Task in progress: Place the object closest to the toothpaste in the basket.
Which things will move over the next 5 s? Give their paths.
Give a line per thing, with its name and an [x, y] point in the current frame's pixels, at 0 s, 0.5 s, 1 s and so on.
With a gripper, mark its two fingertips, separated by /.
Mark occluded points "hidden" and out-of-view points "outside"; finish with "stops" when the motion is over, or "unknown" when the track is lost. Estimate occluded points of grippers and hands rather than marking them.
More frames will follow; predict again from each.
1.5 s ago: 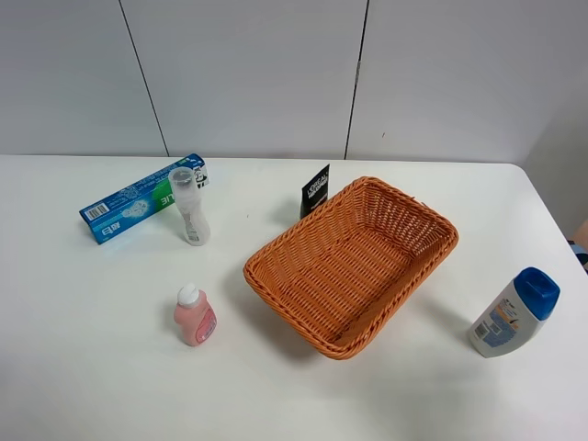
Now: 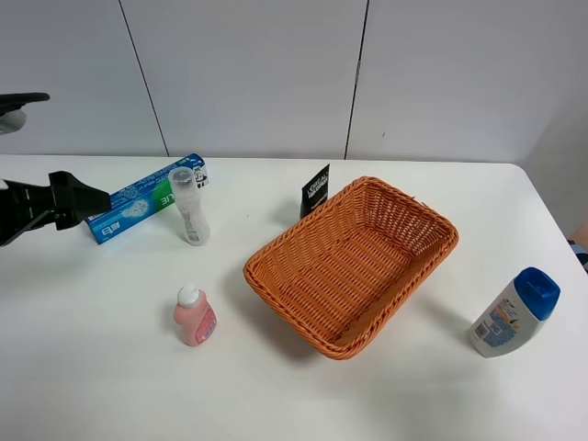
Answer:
white contoured bottle with clear cap: [189, 207] [189, 207] [189, 207] [189, 207] [189, 207] [189, 207] [189, 207] [189, 207] [187, 205] [182, 179] [213, 131]
black robot gripper: [110, 206]/[107, 196] [137, 233]/[132, 222] [160, 232]/[152, 219] [178, 225]/[167, 211] [180, 226]/[164, 209] [191, 217]/[172, 202] [205, 204]/[182, 194] [216, 197]/[190, 189] [214, 198]/[187, 191] [204, 173]/[181, 167] [245, 131]/[213, 123]

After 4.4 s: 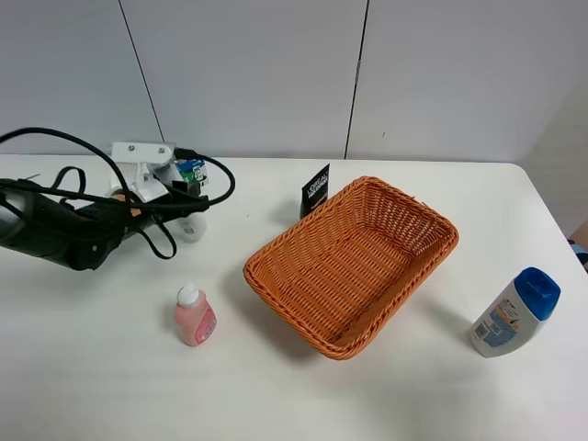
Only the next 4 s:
white contoured bottle with clear cap: [180, 201] [185, 121] [275, 176] [300, 241] [320, 262] [326, 269] stops
black robot gripper: [199, 194]/[179, 187] [216, 121]/[185, 113] [308, 181]/[275, 170] [330, 228]/[301, 212] [320, 101]/[298, 85] outside outside outside outside

